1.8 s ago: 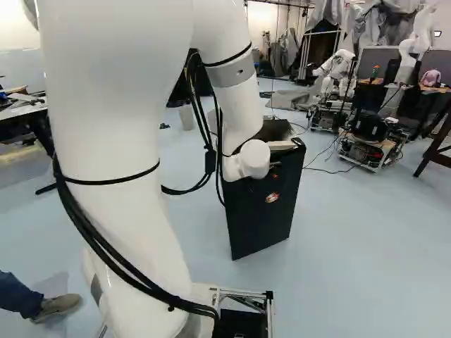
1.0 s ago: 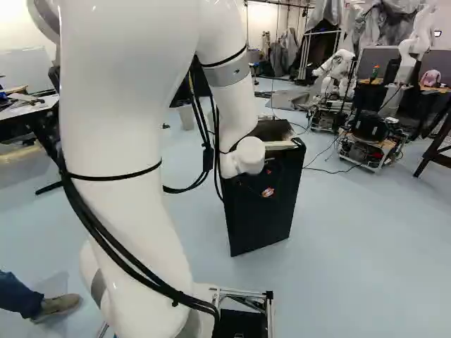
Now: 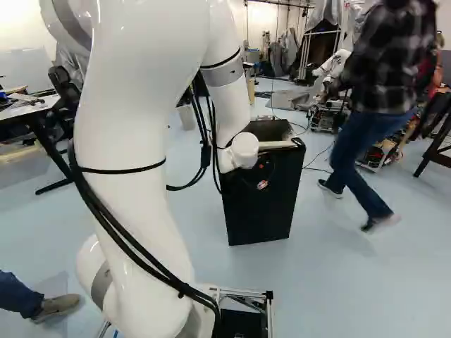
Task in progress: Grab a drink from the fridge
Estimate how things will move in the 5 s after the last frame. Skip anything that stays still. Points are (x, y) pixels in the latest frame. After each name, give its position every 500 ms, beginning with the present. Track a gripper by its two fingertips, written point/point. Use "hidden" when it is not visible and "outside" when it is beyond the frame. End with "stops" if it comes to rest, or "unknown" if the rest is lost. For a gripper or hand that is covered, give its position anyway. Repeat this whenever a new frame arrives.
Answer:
robot gripper: (237, 157)/(264, 162) (236, 155)/(261, 160) (234, 154)/(259, 158) (230, 155)/(256, 161) (225, 157)/(252, 163) (221, 157)/(247, 164) (215, 155)/(242, 162) (213, 153)/(238, 160) (214, 150)/(238, 158) (220, 140)/(244, 146) (225, 136)/(248, 142)

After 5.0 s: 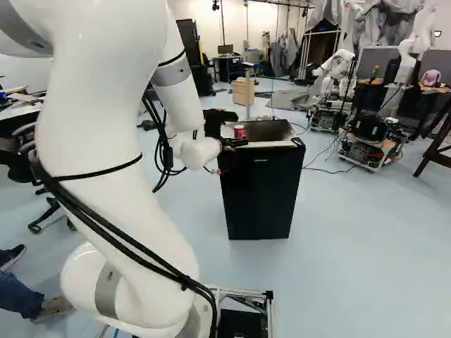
red soda can: (240, 135) (240, 135) (240, 135) (239, 133) (239, 131) (239, 129) (238, 125) (235, 127) (229, 132) (220, 142) (213, 153)
robot gripper: (225, 136)/(248, 142) (229, 135)/(251, 140) (232, 133)/(254, 139) (233, 132)/(252, 136) (233, 130)/(250, 133) (233, 127)/(247, 130) (232, 124)/(247, 126) (229, 125)/(244, 128) (223, 131)/(239, 134) (214, 141)/(230, 144) (206, 152)/(223, 155)

